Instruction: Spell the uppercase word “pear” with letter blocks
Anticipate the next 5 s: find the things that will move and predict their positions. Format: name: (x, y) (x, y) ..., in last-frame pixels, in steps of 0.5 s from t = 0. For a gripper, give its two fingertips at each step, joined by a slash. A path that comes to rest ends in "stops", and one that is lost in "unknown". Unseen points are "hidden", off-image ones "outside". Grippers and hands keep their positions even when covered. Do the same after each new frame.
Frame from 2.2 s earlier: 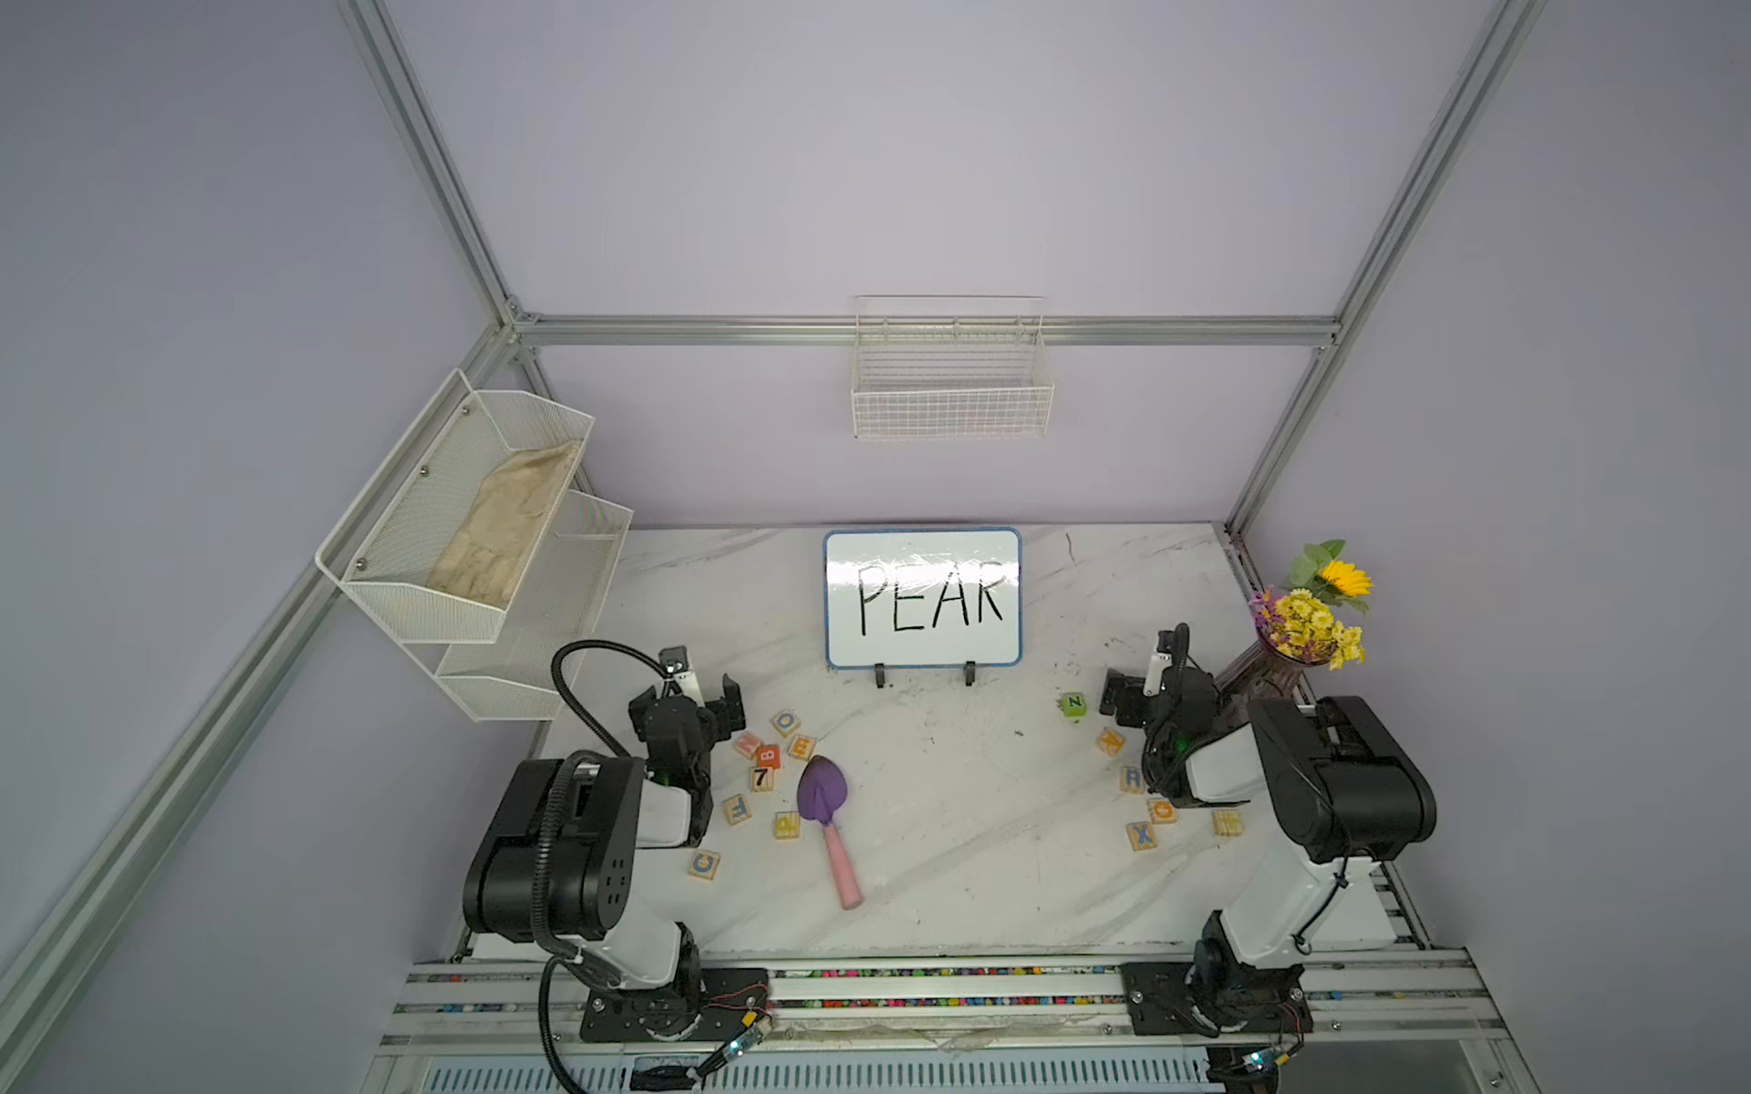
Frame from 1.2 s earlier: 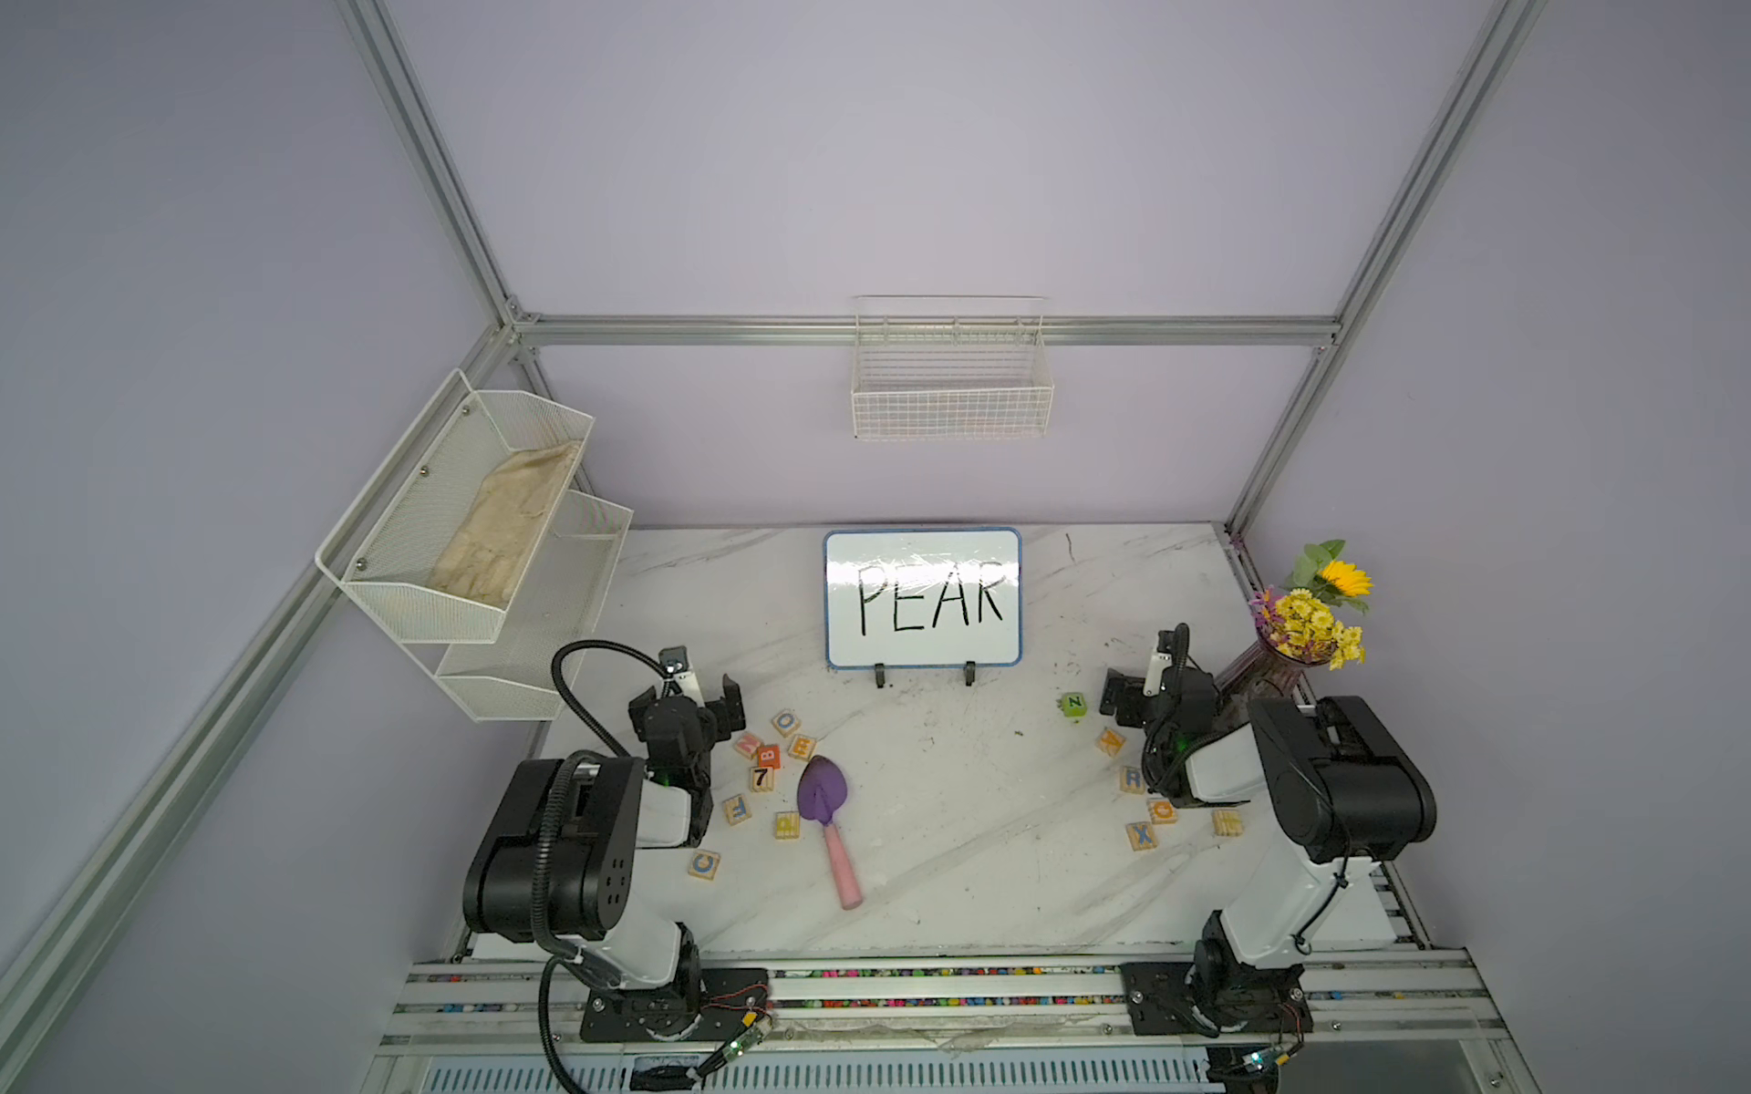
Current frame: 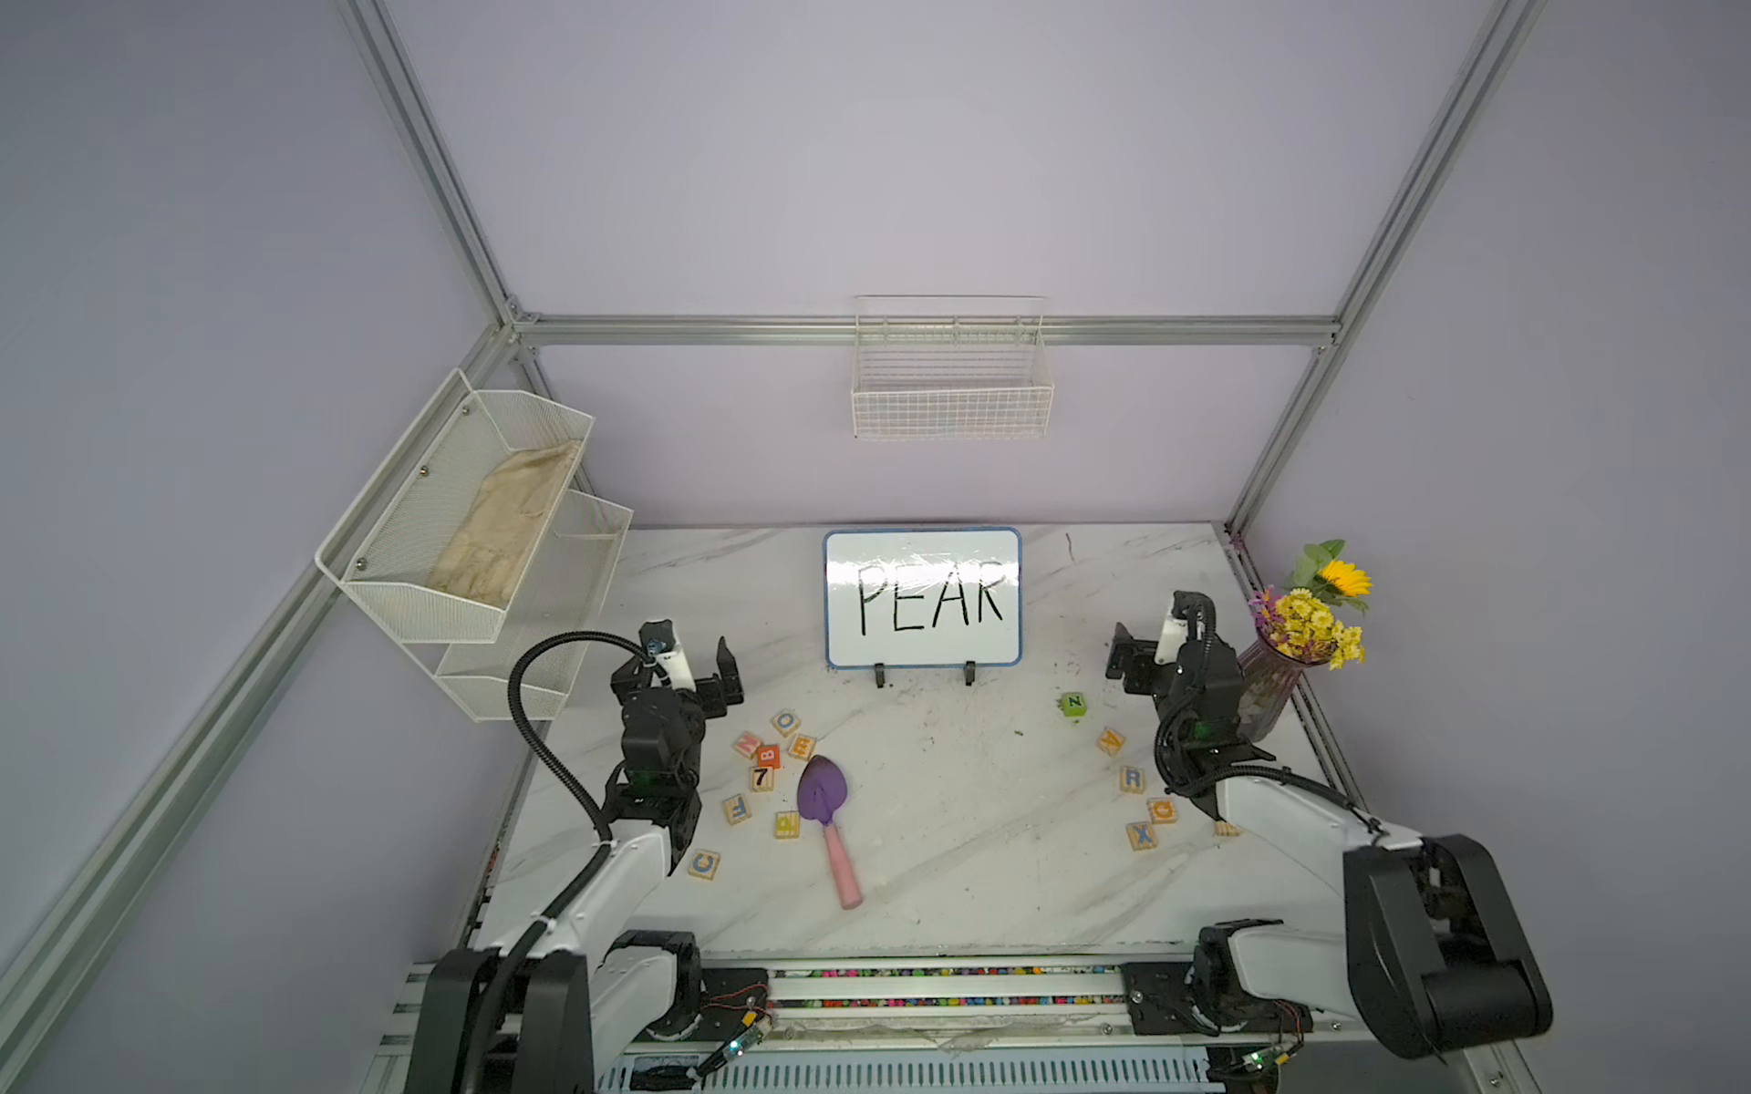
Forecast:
robot's left gripper: (647, 650)/(722, 640) (794, 668)/(855, 658) (822, 711)/(882, 696) (732, 720)/(801, 692) (656, 765)/(725, 717) (682, 819)/(738, 761) (678, 834)/(717, 764) stops
robot's right gripper: (1118, 627)/(1186, 631) (992, 649)/(1046, 652) (931, 689)/(980, 698) (918, 691)/(975, 684) (814, 771)/(848, 713) (776, 848)/(795, 778) (770, 860)/(780, 798) (765, 856)/(772, 804) (776, 845)/(782, 808) (780, 839)/(783, 817) (773, 823)/(781, 802)

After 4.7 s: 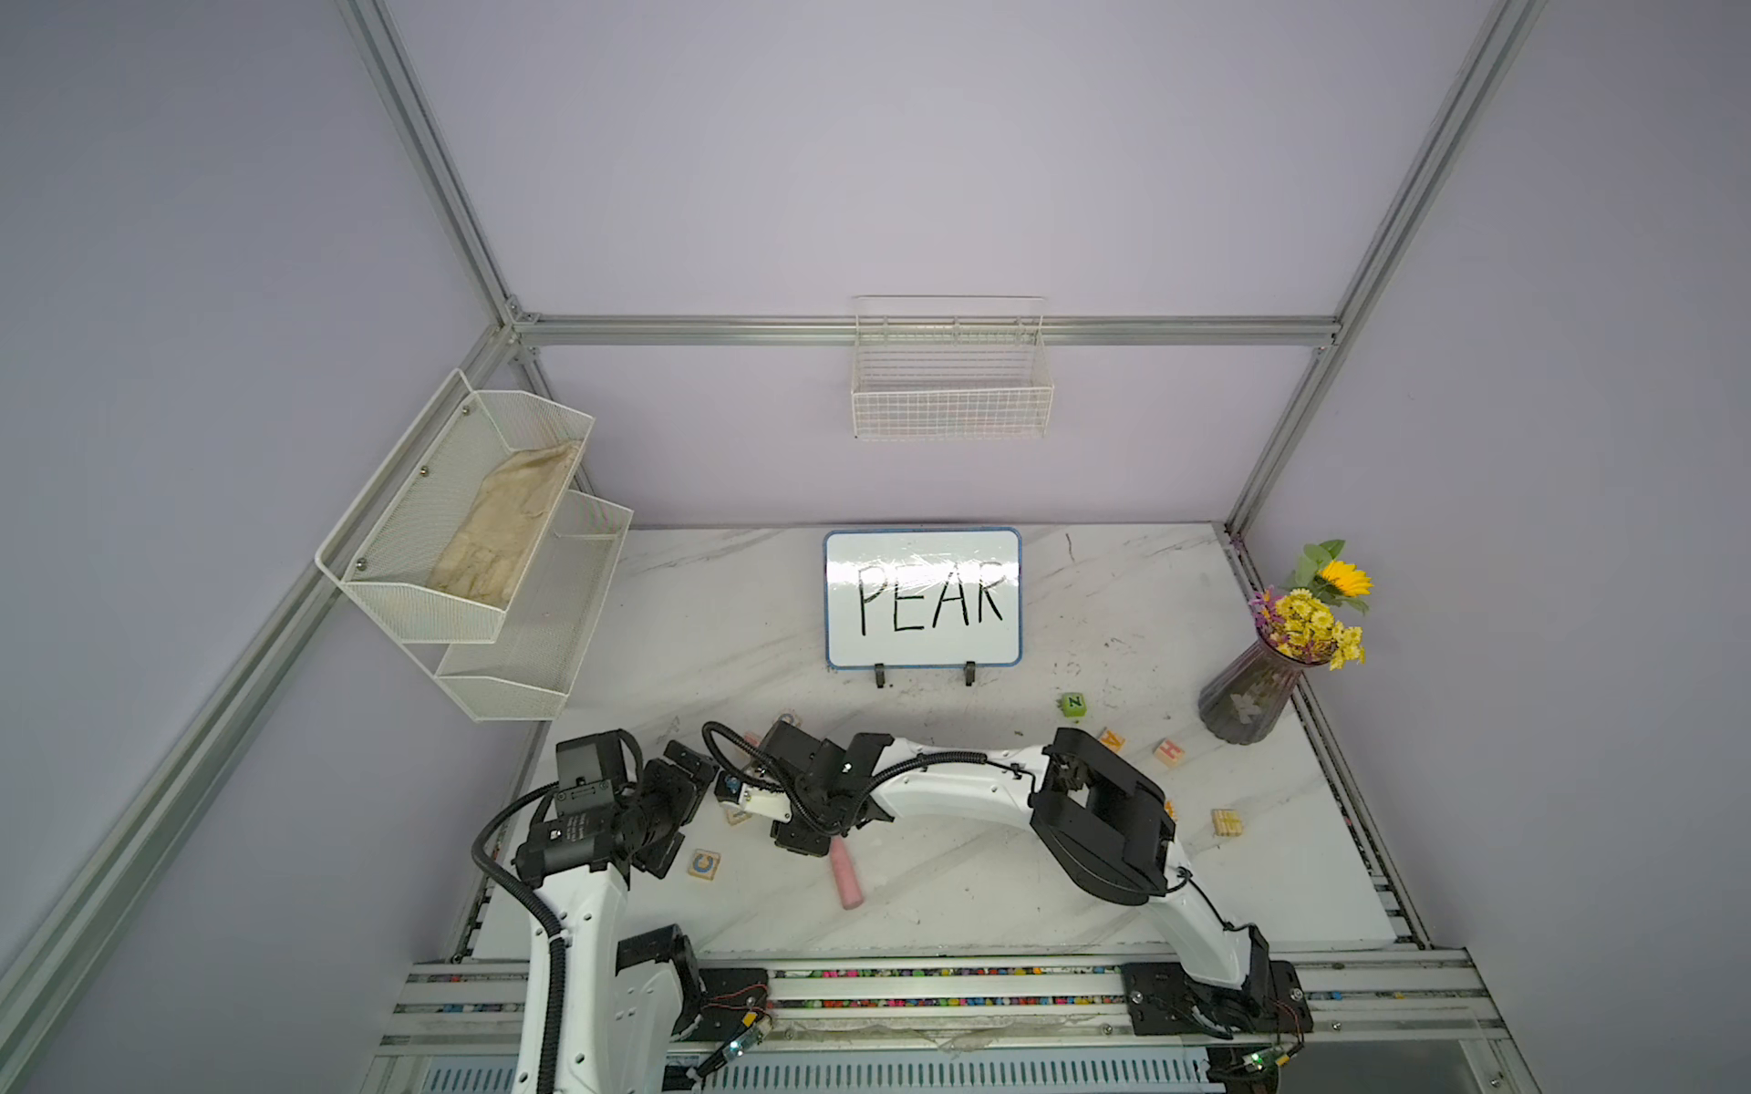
robot's left gripper: (683, 831)/(716, 762) (682, 819)/(719, 754) (729, 749)/(783, 710) (741, 733)/(799, 705) (730, 731)/(790, 702) (729, 732)/(789, 703) (728, 732)/(788, 703) (721, 731)/(780, 699) (699, 737)/(755, 697) (686, 738)/(741, 693) (683, 739)/(738, 693)
robot's right gripper: (779, 838)/(783, 816) (778, 763)/(792, 745) (882, 751)/(902, 748) (881, 773)/(901, 773) (872, 770)/(892, 770) (876, 769)/(896, 769) (872, 769)/(900, 768) (861, 751)/(896, 744) (789, 748)/(815, 716) (806, 766)/(821, 735) (801, 768)/(815, 740)

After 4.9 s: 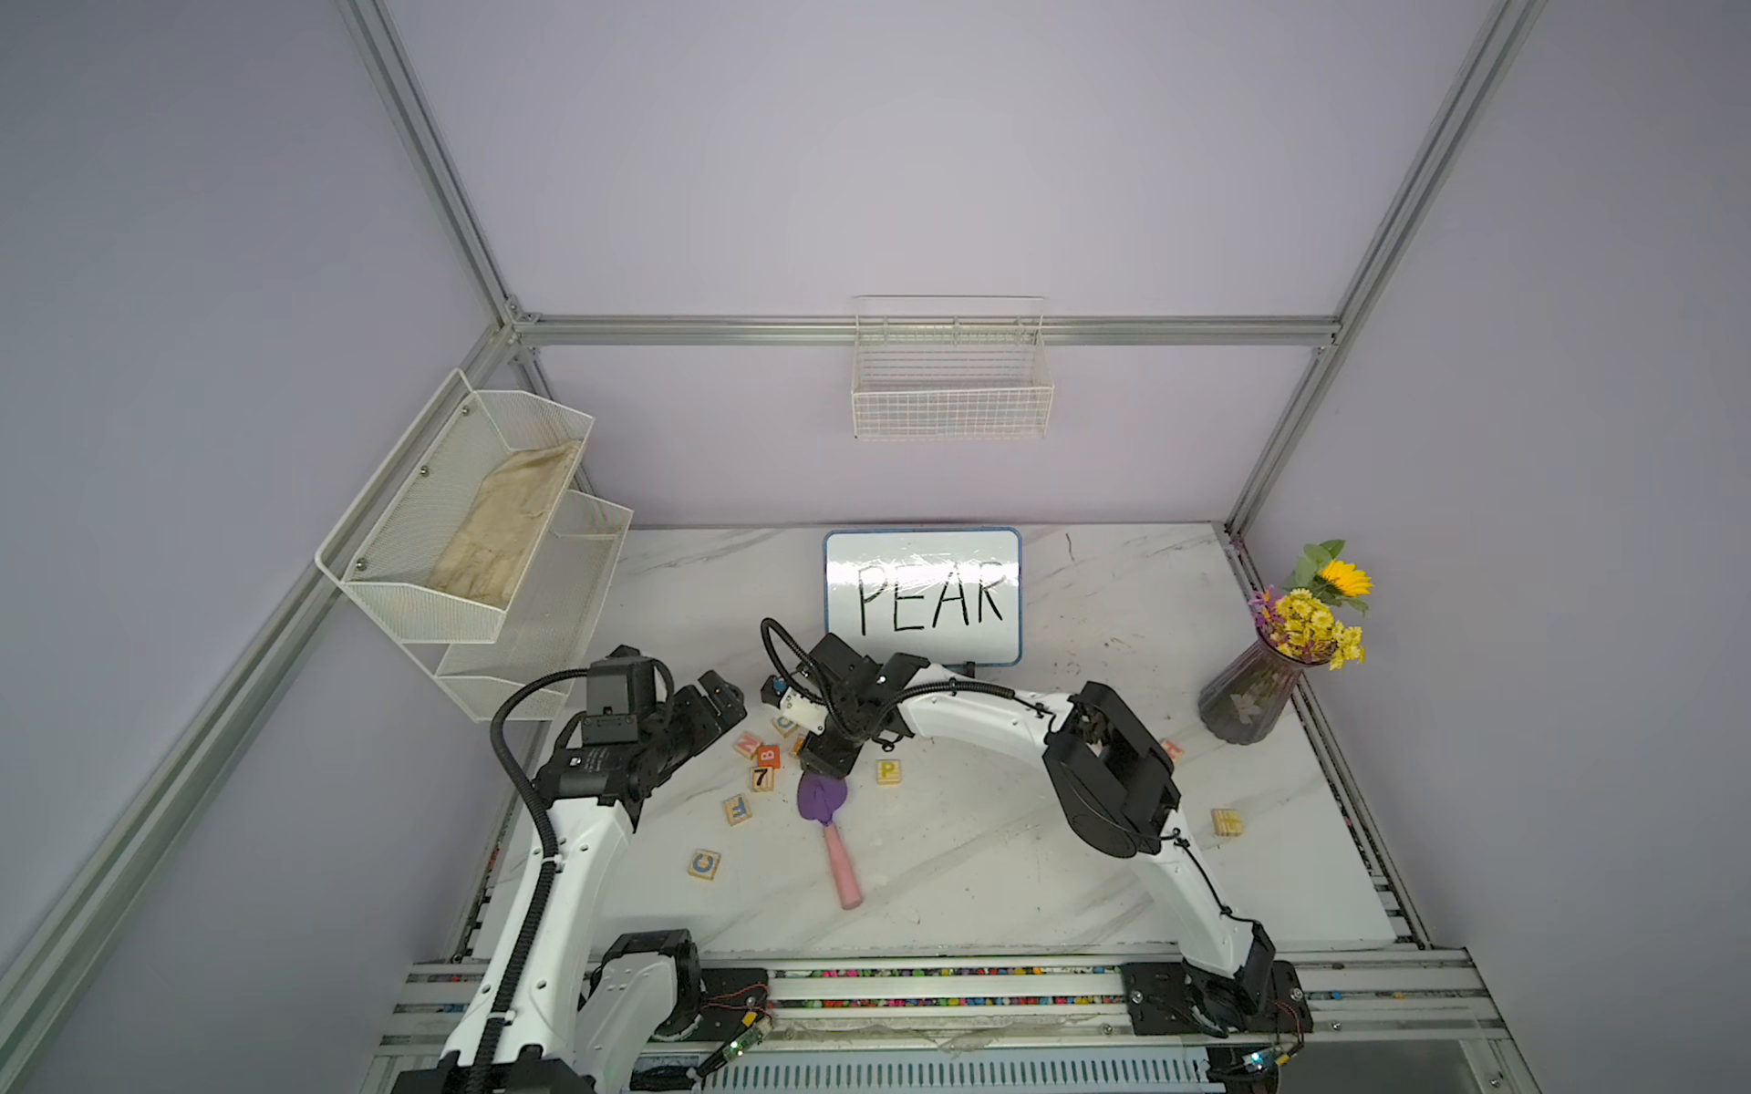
orange letter E block: (799, 744) hidden hidden hidden hidden (930, 763) (930, 779) (922, 771) stops
robot's left gripper: (685, 738)/(740, 693) (680, 739)/(734, 693) (678, 739)/(732, 693) (689, 737)/(742, 693) (729, 729)/(776, 691) (761, 735)/(809, 700) stops
robot's right gripper: (803, 770)/(817, 742) (794, 764)/(808, 737) (796, 761)/(805, 743) (808, 746)/(816, 728) (885, 739)/(891, 717) (924, 759)/(928, 736) (924, 790)/(925, 766) stops

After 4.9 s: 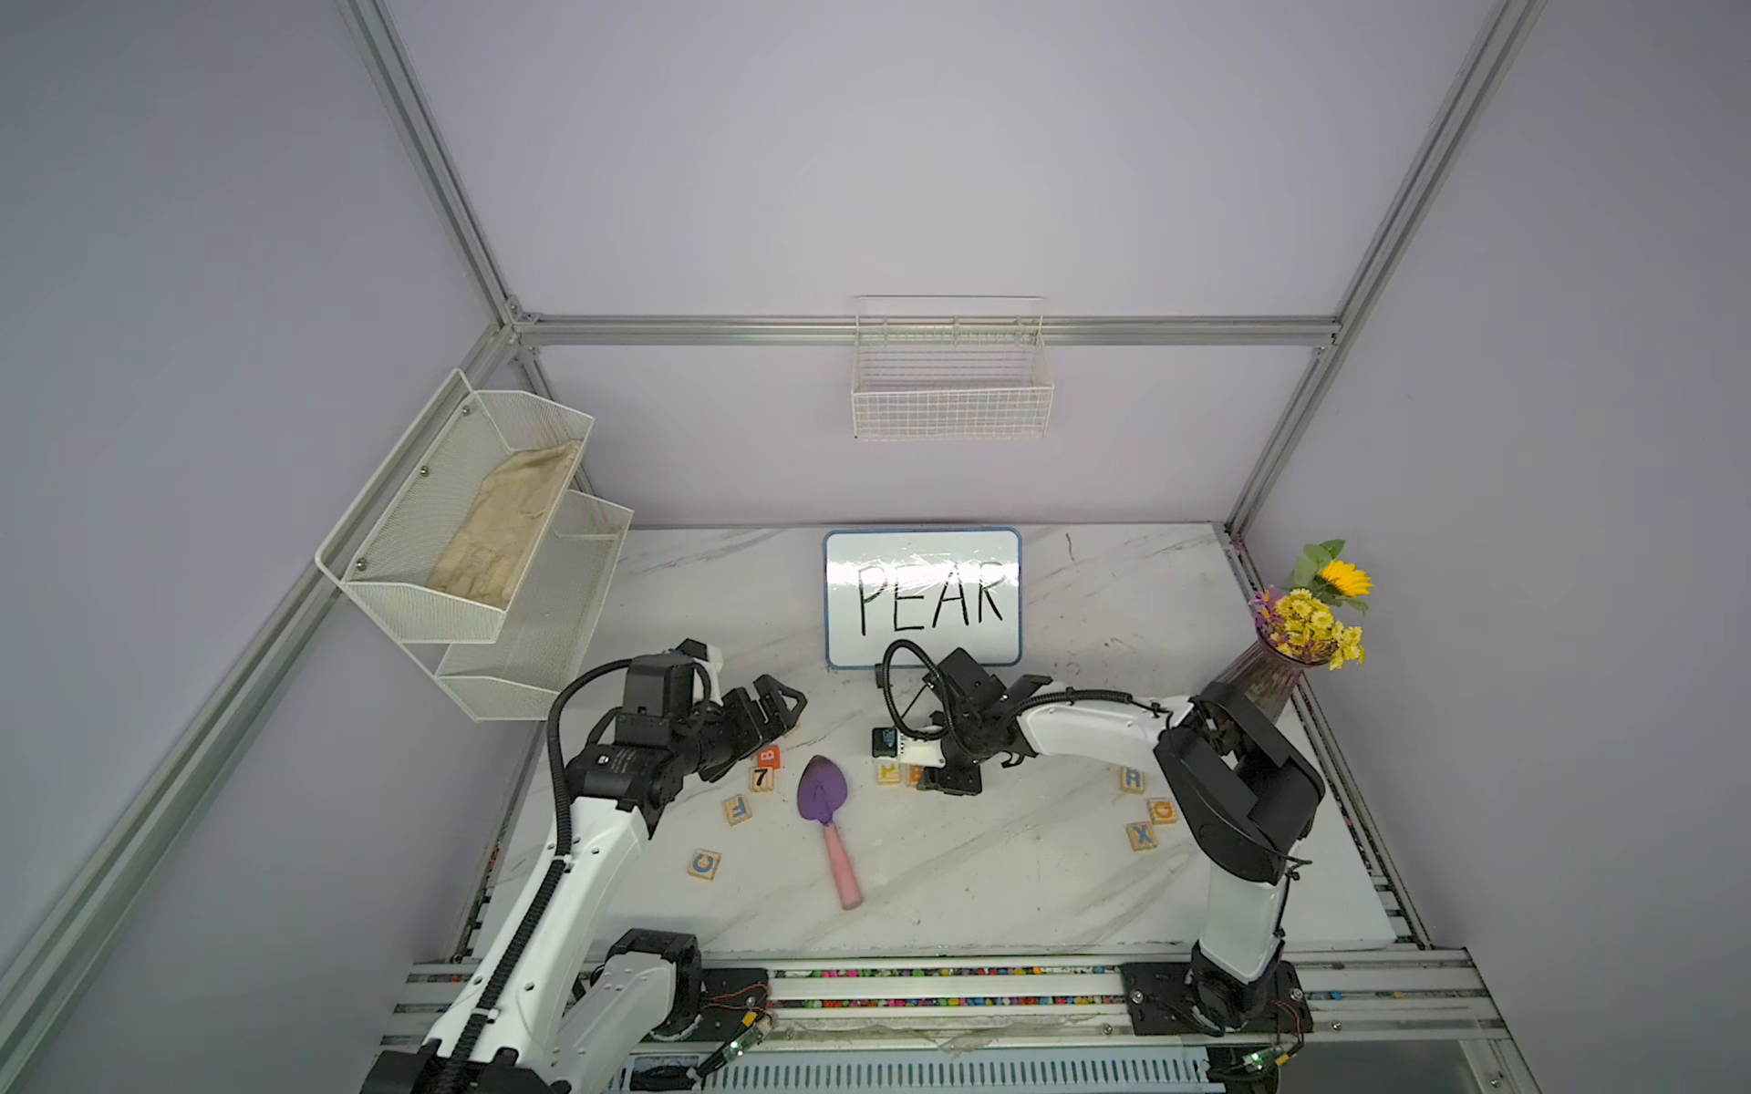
robot's left gripper: (754, 736)/(804, 699) (752, 736)/(803, 699) (752, 736)/(802, 699) (751, 736)/(802, 699) (751, 736)/(802, 699) (755, 735)/(806, 699) (772, 725)/(821, 692) (791, 691)/(839, 662) (803, 683)/(847, 655) (803, 665)/(847, 641) (795, 652)/(841, 629)
robot's right gripper: (921, 788)/(919, 765) (919, 786)/(918, 764) (918, 785)/(918, 760) (919, 788)/(918, 757) (920, 775)/(921, 738) (927, 734)/(952, 673) (970, 667)/(1035, 663) (950, 732)/(1018, 743) (1014, 676)/(1069, 718) (1099, 667)/(1113, 732) (1089, 696)/(1095, 750)

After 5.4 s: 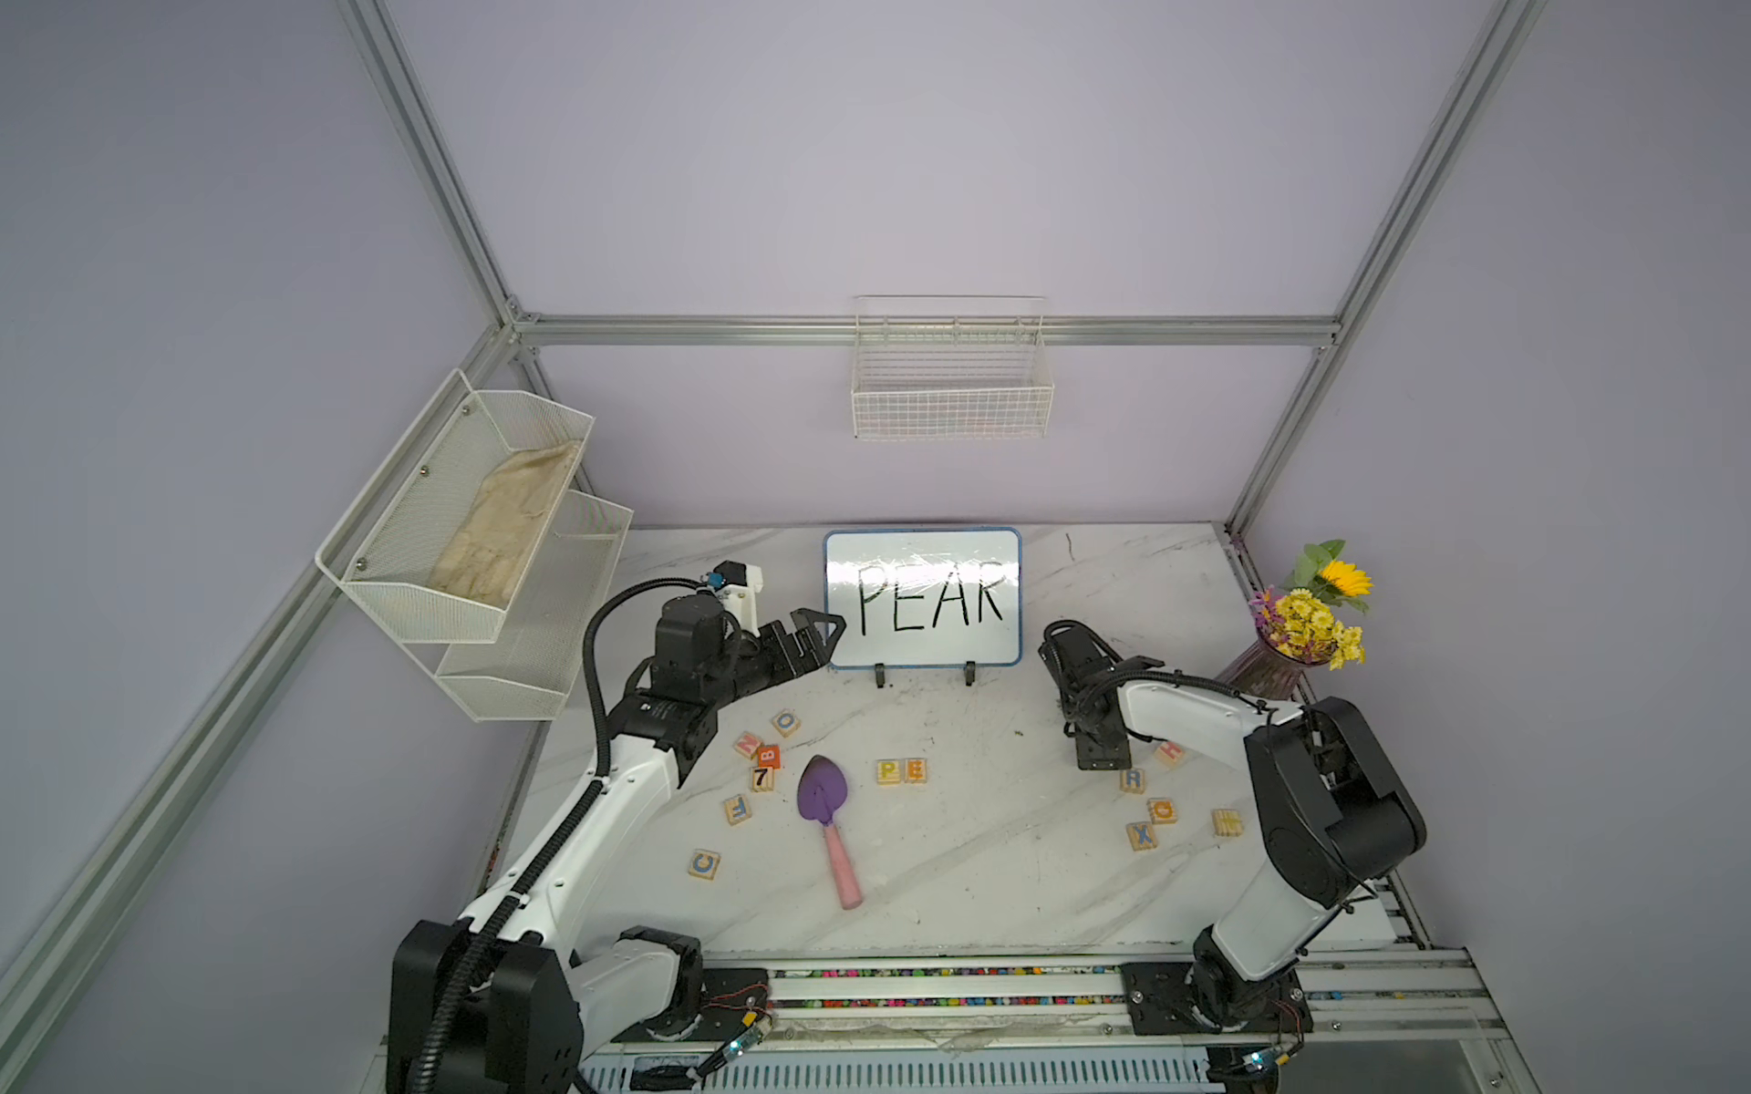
robot's left gripper: (795, 642)/(843, 622) (793, 642)/(840, 620) (788, 641)/(837, 619) (770, 635)/(819, 610) (751, 630)/(799, 602) (740, 635)/(784, 603) stops
robot's right gripper: (1099, 703)/(1103, 756) (1111, 700)/(1111, 748) (1126, 702)/(1122, 746) (1127, 702)/(1121, 744) (1145, 742)/(1151, 784) (1137, 722)/(1147, 763) (1129, 707)/(1138, 745) (1116, 700)/(1122, 737) stops

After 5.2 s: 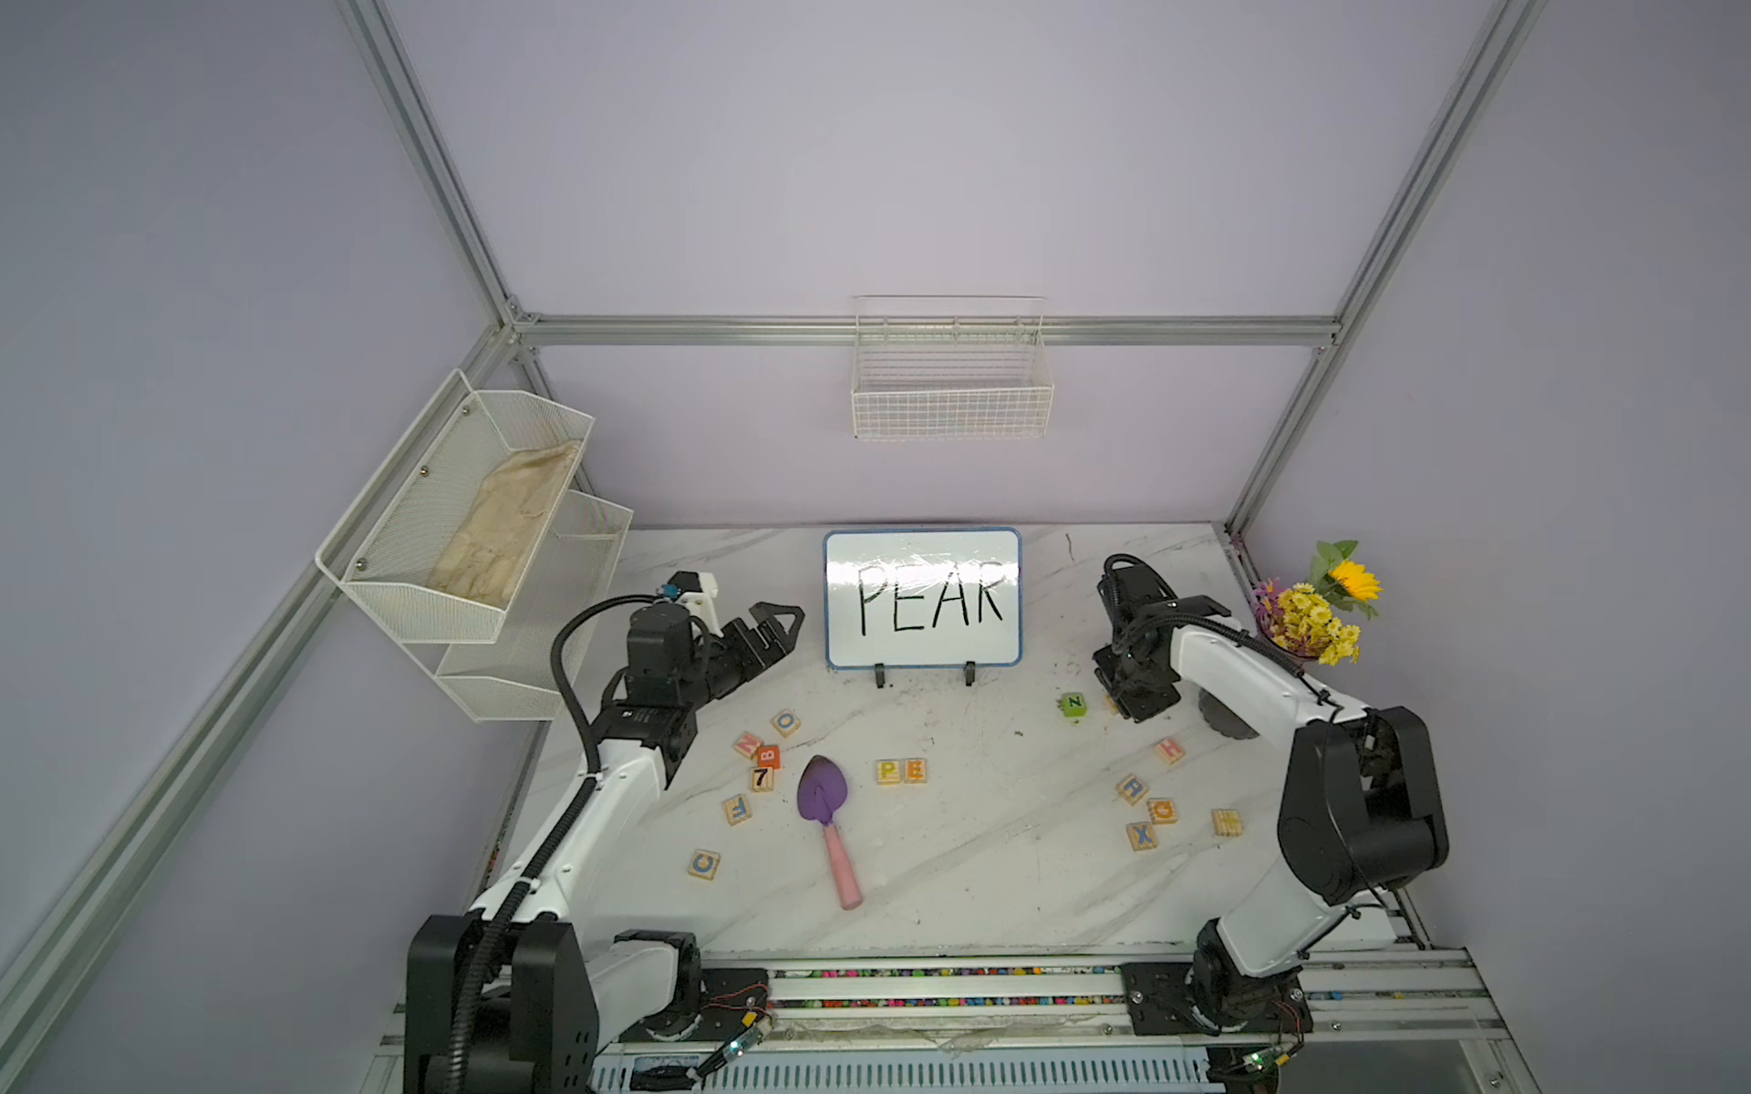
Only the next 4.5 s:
robot's left gripper: (760, 644)/(802, 613) (860, 697)/(903, 684) (826, 738)/(877, 725) (821, 743)/(874, 730) (819, 745)/(873, 732) (817, 744)/(872, 732) (816, 746)/(871, 734) (816, 746)/(870, 734) (814, 747)/(870, 736) (875, 713)/(930, 710)
robot's right gripper: (1115, 690)/(1126, 707) (1030, 694)/(1049, 703) (954, 750)/(974, 752) (939, 756)/(958, 756) (930, 766)/(950, 767) (931, 765)/(951, 766) (930, 764)/(955, 765) (928, 764)/(956, 765) (932, 704)/(968, 709) (1057, 669)/(1096, 686)

